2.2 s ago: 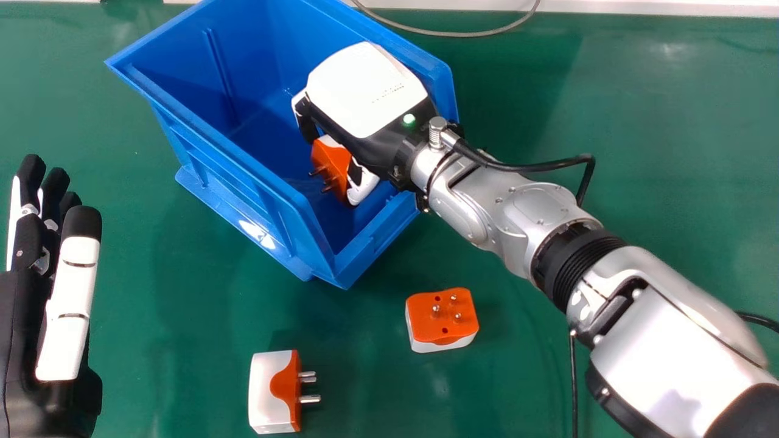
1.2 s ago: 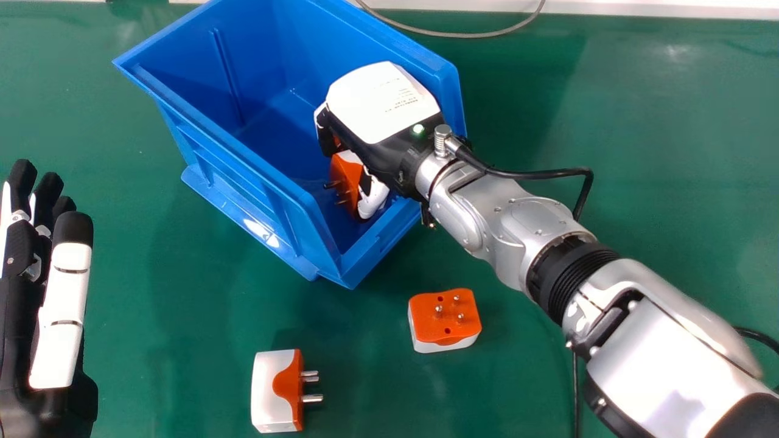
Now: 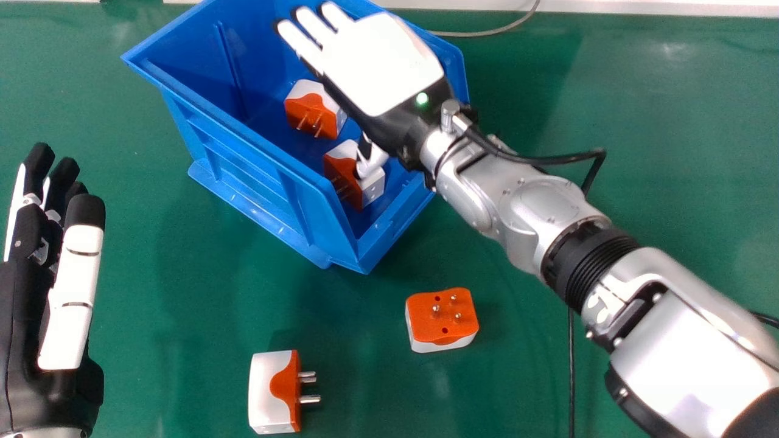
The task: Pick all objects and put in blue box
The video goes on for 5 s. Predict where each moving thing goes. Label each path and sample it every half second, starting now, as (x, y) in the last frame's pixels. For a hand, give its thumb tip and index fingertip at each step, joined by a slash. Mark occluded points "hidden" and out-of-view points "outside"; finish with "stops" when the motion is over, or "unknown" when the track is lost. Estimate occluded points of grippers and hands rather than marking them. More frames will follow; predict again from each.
left robot hand: (86, 201)/(41, 148) (107, 194)/(76, 140) (113, 195)/(83, 138) (115, 207)/(76, 148) (130, 219)/(83, 157) (120, 225)/(74, 165) (114, 223)/(69, 161) (112, 226)/(67, 163) (107, 226)/(63, 164) (100, 221)/(53, 162) (98, 214)/(52, 158)
right robot hand: (362, 174)/(281, 26) (346, 104)/(286, 0) (388, 126)/(356, 0) (452, 234)/(450, 24) (471, 341)/(497, 144) (457, 388)/(459, 223) (443, 417)/(427, 274) (444, 408)/(422, 281) (438, 398)/(413, 279) (440, 379)/(413, 265) (444, 375)/(414, 269)

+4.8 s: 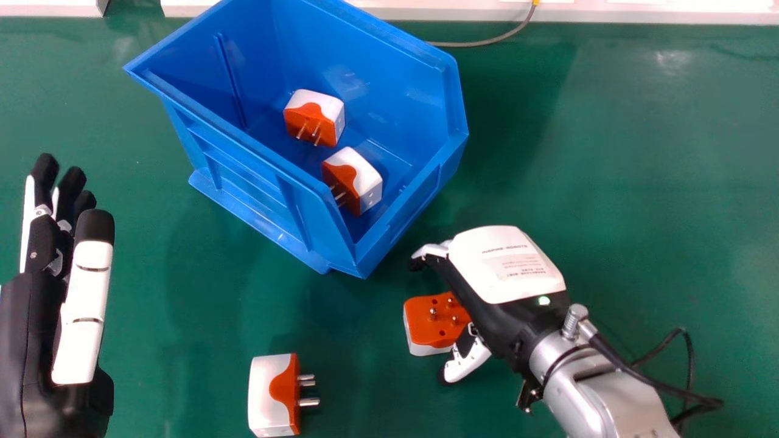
orange and white plug adapter: (441, 321) (441, 321) (441, 321) (441, 321) (426, 325) (423, 321) (424, 325) (439, 293) (458, 252) (453, 186) (405, 123)
left robot hand: (96, 215)/(47, 159) (101, 212)/(58, 156) (94, 209)/(54, 153) (92, 204)/(50, 147) (89, 199)/(42, 143) (81, 194)/(27, 139) (80, 192)/(22, 138) (81, 189)/(24, 135) (81, 186)/(27, 132) (82, 181)/(31, 128) (84, 177)/(34, 124)
right robot hand: (443, 376)/(413, 266) (444, 375)/(416, 274) (449, 388)/(425, 290) (448, 387)/(425, 292) (434, 368)/(413, 292) (429, 359)/(411, 287) (431, 361)/(415, 292) (445, 331)/(433, 258) (461, 293)/(453, 213) (457, 229)/(448, 142) (410, 164)/(394, 79)

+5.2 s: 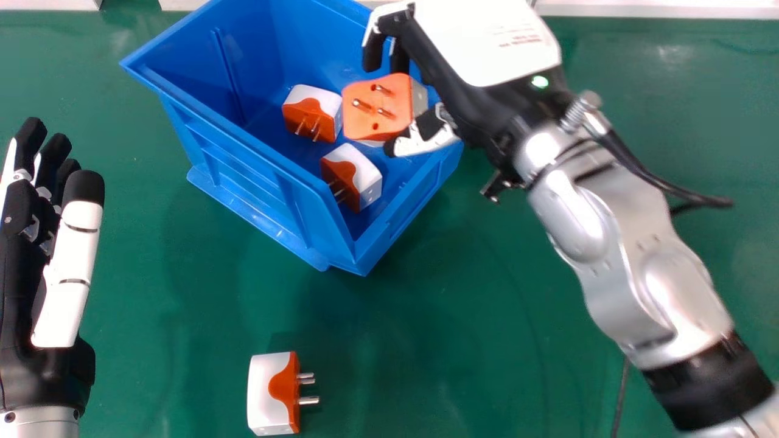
orange and white plug adapter: (383, 109) (359, 117) (359, 129) (357, 130) (360, 130) (363, 127) (363, 127) (363, 127) (361, 129) stops
left robot hand: (85, 176)/(34, 123) (85, 178)/(45, 120) (84, 179)/(46, 122) (83, 181)/(44, 127) (83, 185)/(39, 128) (88, 187)/(37, 131) (87, 183)/(36, 128) (95, 179)/(52, 125) (110, 192)/(75, 137) (117, 216)/(74, 157) (117, 227)/(68, 165)
right robot hand: (388, 148)/(370, 67) (359, 148)/(343, 82) (344, 158)/(330, 94) (341, 159)/(327, 96) (363, 168)/(331, 102) (365, 174)/(304, 49) (371, 140)/(306, 14) (396, 133)/(338, 0) (434, 202)/(398, 21) (446, 334)/(426, 107) (427, 407)/(400, 229)

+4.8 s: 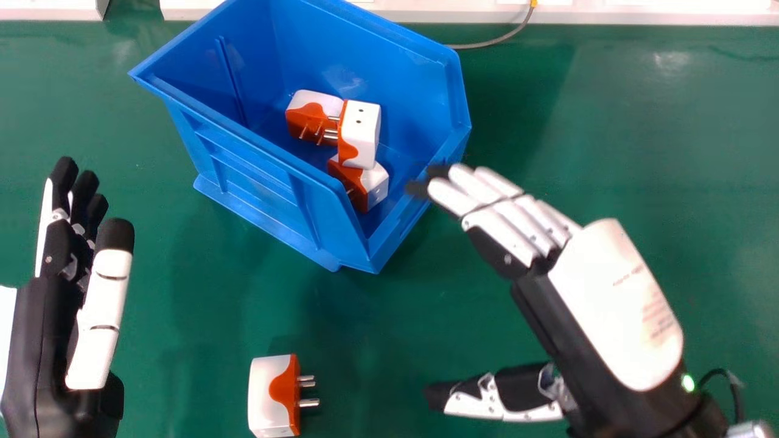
right robot hand: (430, 397)/(409, 189) (424, 422)/(388, 290) (401, 437)/(355, 352) (354, 437)/(304, 356) (326, 437)/(271, 351) (319, 437)/(261, 318) (306, 437)/(250, 317) (303, 437)/(251, 319) (300, 437)/(252, 321) (298, 437)/(255, 324) (298, 437)/(258, 327)

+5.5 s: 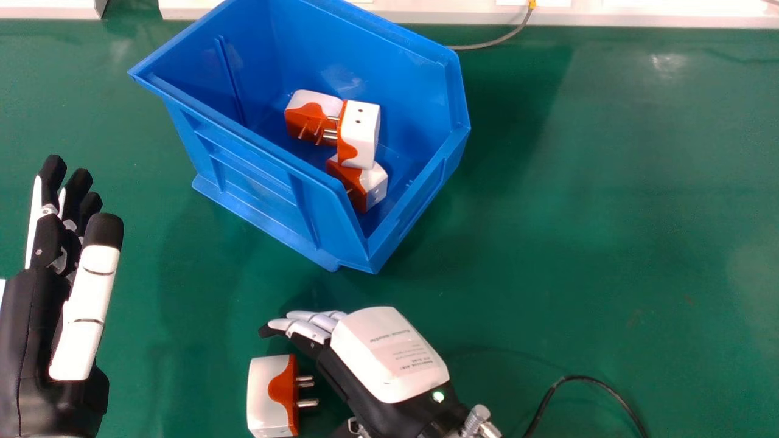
orange and white plug adapter: (276, 394) (276, 394) (276, 394) (274, 396) (271, 399) (273, 405) (274, 410) (273, 401) (271, 388) (265, 374) (272, 354)
right robot hand: (298, 437)/(262, 331) (294, 437)/(256, 330) (290, 437)/(251, 330) (283, 437)/(237, 339) (274, 437)/(220, 350) (267, 437)/(229, 364) (259, 437)/(237, 378) (253, 436)/(237, 369) (246, 434)/(236, 354) (235, 431)/(228, 339) (237, 417)/(233, 313)

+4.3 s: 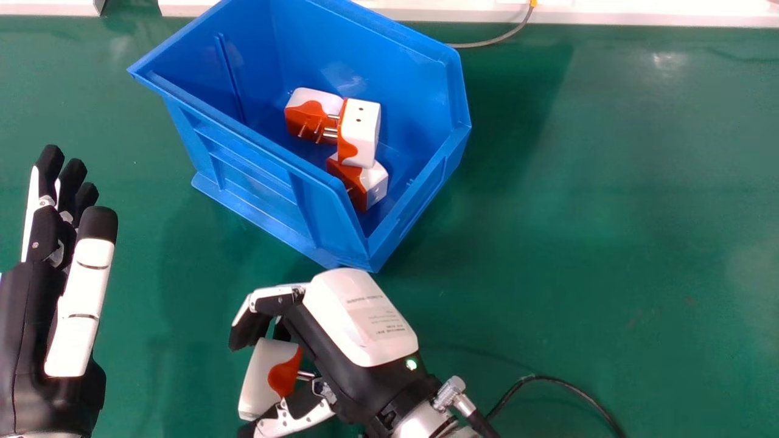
orange and white plug adapter: (270, 380) (257, 366) (295, 335) (371, 322) (449, 265) (441, 171) (399, 118) (369, 99) (345, 84) (348, 86) (351, 88)
left robot hand: (100, 213)/(52, 151) (100, 214)/(51, 152) (96, 209)/(47, 148) (100, 204)/(50, 142) (104, 197)/(55, 135) (104, 195)/(54, 135) (100, 199)/(49, 140) (95, 199)/(43, 140) (92, 200)/(40, 140) (93, 200)/(43, 141) (95, 201)/(46, 141)
right robot hand: (242, 433)/(235, 346) (224, 427)/(217, 328) (257, 402)/(258, 290) (331, 392)/(343, 268) (404, 324)/(427, 210) (395, 225)/(422, 115) (356, 167)/(377, 68) (328, 145)/(344, 54) (306, 126)/(318, 44) (310, 125)/(322, 46) (313, 124)/(325, 49)

